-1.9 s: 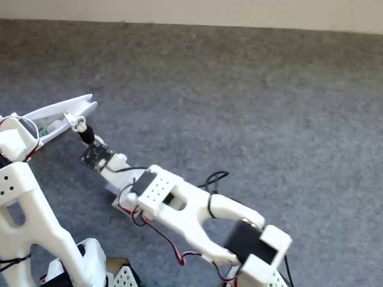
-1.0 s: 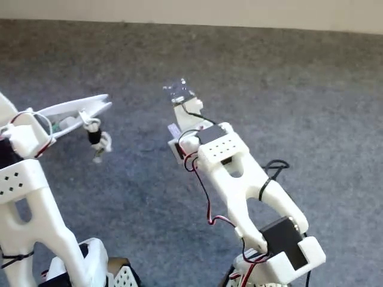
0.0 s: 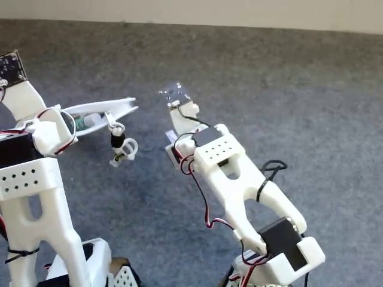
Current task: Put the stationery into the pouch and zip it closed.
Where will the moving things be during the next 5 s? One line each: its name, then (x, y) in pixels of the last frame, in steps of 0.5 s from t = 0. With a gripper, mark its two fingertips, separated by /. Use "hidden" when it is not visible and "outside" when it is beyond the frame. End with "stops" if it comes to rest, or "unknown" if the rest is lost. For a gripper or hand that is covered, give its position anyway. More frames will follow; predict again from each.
translucent zipper pouch: (87, 119) (87, 119) (87, 119) (87, 119) (87, 119) (87, 119) (91, 119) (110, 123) (137, 129) (141, 130) (141, 130)
white eraser: (173, 138) (170, 148) hidden hidden hidden hidden (140, 152) (143, 147) (148, 142) (145, 130) (141, 124)
green glue stick: (83, 122) (83, 122) (83, 122) (83, 122) (83, 122) (83, 122) (87, 122) (103, 125) (126, 129) stops
left gripper: (62, 129)/(65, 133) (62, 129)/(65, 133) (62, 129)/(65, 133) (62, 129)/(65, 133) (62, 129)/(65, 133) (62, 129)/(65, 133) (66, 128)/(68, 132) (82, 128)/(84, 132) (104, 129)/(108, 132) (108, 130)/(111, 133) (107, 130)/(111, 133)
right gripper: (171, 144)/(180, 138) (169, 156)/(178, 150) (172, 162)/(181, 156) (171, 166)/(180, 160) (162, 170)/(171, 163) (146, 166)/(157, 159) (131, 153)/(145, 146) (132, 145)/(149, 138) (137, 141)/(156, 132) (135, 129)/(152, 122) (131, 123)/(148, 116)

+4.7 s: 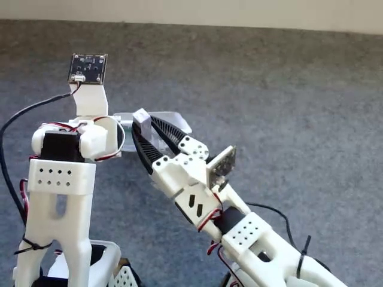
translucent zipper pouch: (141, 130) (141, 130) (140, 130) (141, 131) (140, 132) (140, 130) (140, 130) (133, 130) (121, 129) stops
white eraser: (142, 124) (140, 125) (142, 126) (153, 128) (155, 137) (148, 138) (135, 133) (124, 130) (112, 128) stops
left gripper: (108, 130)/(111, 133) (107, 130)/(111, 133) (107, 130)/(110, 133) (107, 130)/(111, 133) (106, 130)/(110, 133) (106, 130)/(109, 133) (106, 130)/(109, 133) (99, 129)/(103, 132) (88, 129)/(91, 132) stops
right gripper: (133, 123)/(150, 116) (131, 124)/(146, 116) (129, 125)/(145, 114) (130, 129)/(152, 110) (136, 135)/(150, 123) (131, 133)/(151, 115) (126, 135)/(153, 111) (127, 152)/(151, 126) (126, 173)/(149, 145) (129, 176)/(151, 151) (126, 165)/(151, 144)

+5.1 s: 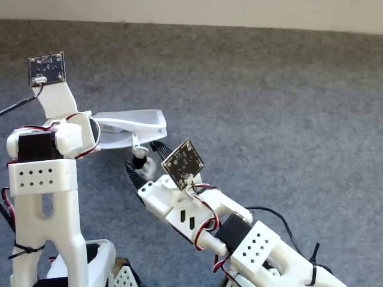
translucent zipper pouch: (119, 129) (119, 129) (119, 129) (119, 129) (119, 129) (120, 129) (124, 128) (142, 136) (170, 153) (192, 168) (207, 175)
left gripper: (86, 129)/(89, 132) (86, 129)/(89, 132) (86, 129)/(89, 132) (86, 129)/(89, 132) (86, 129)/(89, 132) (85, 127)/(89, 130) (85, 120)/(88, 123) (117, 117)/(120, 121) (162, 126)/(165, 130) (191, 142)/(193, 146) (203, 152)/(205, 159)
right gripper: (125, 162)/(151, 142) (124, 162)/(142, 149) (127, 158)/(140, 149) (129, 154)/(141, 145) (128, 156)/(140, 146) (130, 164)/(144, 155) (134, 188)/(147, 178) (149, 209)/(163, 195) (159, 231)/(173, 215) (161, 237)/(174, 220) (170, 230)/(185, 215)

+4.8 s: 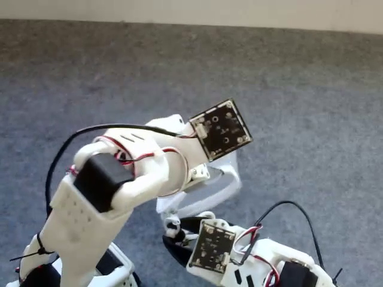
translucent zipper pouch: (202, 176) (214, 173) (225, 169) (231, 168) (232, 167) (232, 163) (230, 159) (231, 155) (231, 152) stops
left gripper: (204, 149)/(206, 154) (200, 155)/(203, 167) (197, 161)/(200, 179) (201, 163)/(205, 183) (208, 162)/(213, 179) (208, 164)/(212, 173) (208, 168)/(210, 172) (207, 166)/(209, 171) stops
right gripper: (163, 237)/(177, 220) (181, 220)/(197, 207) (200, 203)/(217, 195) (208, 197)/(225, 190) (209, 197)/(225, 190) (210, 197)/(227, 189) (213, 195)/(230, 186) (225, 181)/(241, 175) (236, 169)/(253, 165) (246, 159)/(263, 157) (255, 150)/(273, 149)

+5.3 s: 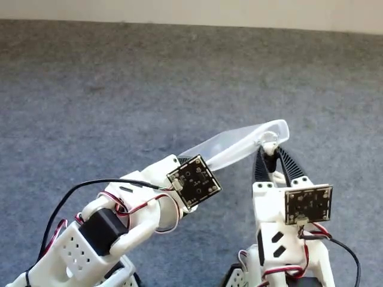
translucent zipper pouch: (232, 150) (233, 149) (251, 144) (248, 148) (248, 148) (247, 146) (247, 143) (244, 143) (238, 145) (220, 141) (186, 120)
left gripper: (205, 164)/(208, 168) (206, 164)/(209, 168) (200, 158)/(203, 163) (197, 157)/(215, 178) (203, 164)/(233, 204) (223, 164)/(248, 191) (227, 155)/(237, 161) (221, 157)/(230, 163) (213, 158)/(220, 165) (193, 152)/(203, 160) (164, 133)/(176, 141)
right gripper: (261, 146)/(278, 146) (276, 141)/(292, 141) (306, 134)/(322, 137) (295, 135)/(310, 138) (284, 135)/(300, 138) (278, 135)/(294, 138) (272, 138)/(290, 141) (272, 135)/(289, 137) (272, 135)/(290, 134) (266, 136)/(286, 133) (257, 139)/(288, 135)

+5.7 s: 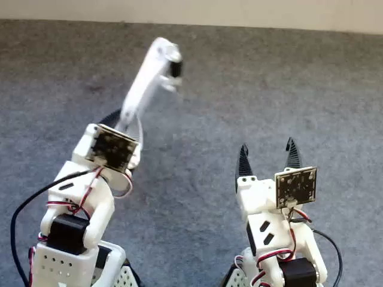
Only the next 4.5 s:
translucent zipper pouch: (140, 90) (151, 97) (164, 123) (173, 136) (174, 146) (180, 180) (186, 199) stops
green glue stick: hidden hidden (144, 127) (147, 137) hidden (170, 178) stops
left gripper: (124, 108)/(137, 114) (137, 110)/(147, 115) (162, 125)/(186, 135) (169, 139)/(198, 150) (170, 145)/(199, 156) (167, 145)/(191, 153) (140, 146)/(160, 148) (106, 152)/(125, 149) (103, 170)/(120, 168) (107, 178)/(120, 175)
right gripper: (244, 143)/(291, 138) (244, 143)/(290, 138) (244, 143)/(290, 138) (248, 143)/(294, 138) (249, 142)/(295, 138) (248, 142)/(290, 138) (248, 147)/(276, 144) (247, 159)/(260, 156) (240, 180)/(253, 178) (238, 191)/(250, 188)

